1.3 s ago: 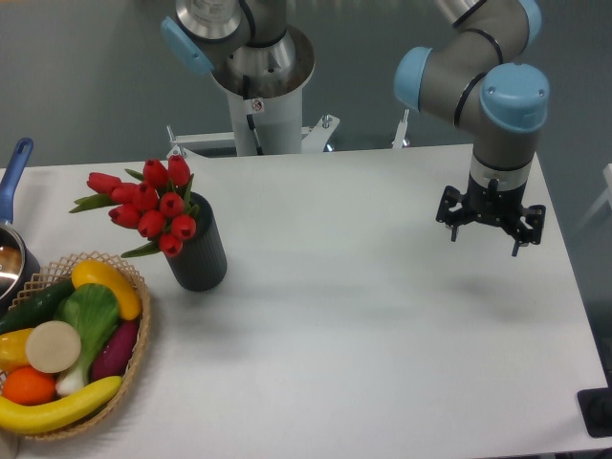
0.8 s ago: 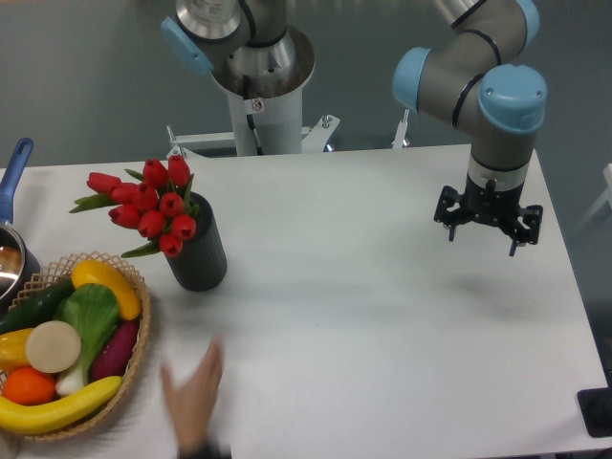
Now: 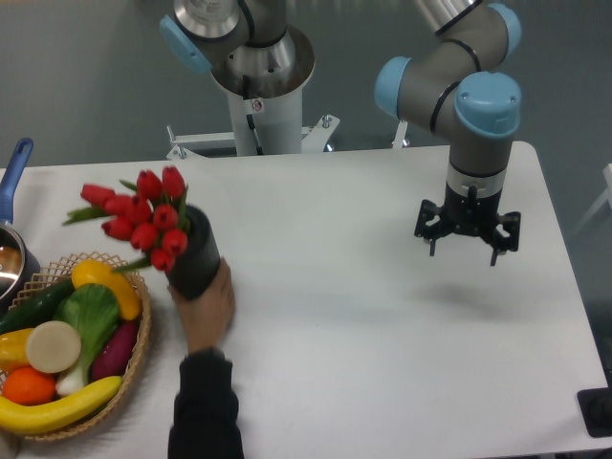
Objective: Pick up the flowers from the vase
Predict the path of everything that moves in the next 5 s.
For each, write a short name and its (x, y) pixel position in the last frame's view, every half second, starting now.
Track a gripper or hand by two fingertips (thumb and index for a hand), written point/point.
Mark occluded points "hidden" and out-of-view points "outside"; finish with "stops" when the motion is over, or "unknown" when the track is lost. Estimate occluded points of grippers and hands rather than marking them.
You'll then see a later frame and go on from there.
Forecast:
red tulip bouquet: (142, 221) (142, 318) (142, 316) (142, 316) (142, 316) (142, 316) (142, 316) (134, 313) (133, 312) (137, 300) (137, 283)
dark grey cylindrical vase: (190, 253) (195, 331) stops
human hand: (170, 285)/(221, 258) (170, 361)/(229, 332) outside outside outside outside outside outside outside outside outside
gripper: (487, 260)/(432, 251) (455, 294)/(397, 284) (419, 324)/(358, 304) (352, 329)/(297, 295) (250, 303)/(205, 261) (215, 308)/(176, 263) (180, 312)/(145, 264) (168, 321)/(144, 286) (166, 310)/(166, 310) (176, 308)/(175, 307) (167, 287)/(165, 286)

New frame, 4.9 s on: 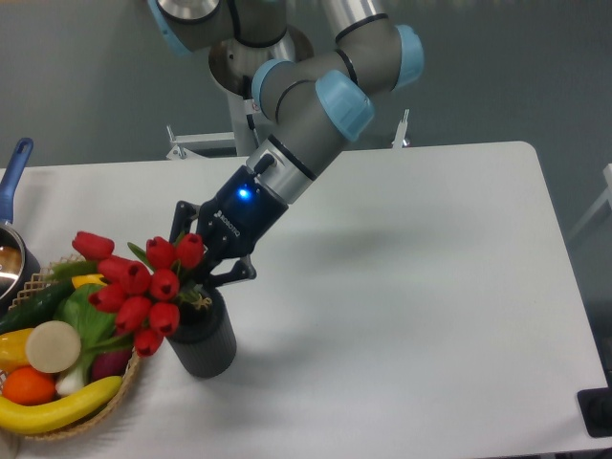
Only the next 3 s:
red tulip bouquet: (140, 290) (138, 261) (163, 237) (219, 222) (329, 252) (415, 294) (456, 311)
gripper: (172, 293)/(171, 292) (158, 269)/(157, 268) (178, 253)/(177, 252) (220, 241)/(219, 240) (328, 250)/(328, 250) (427, 287)/(427, 287) (452, 284)/(452, 284)

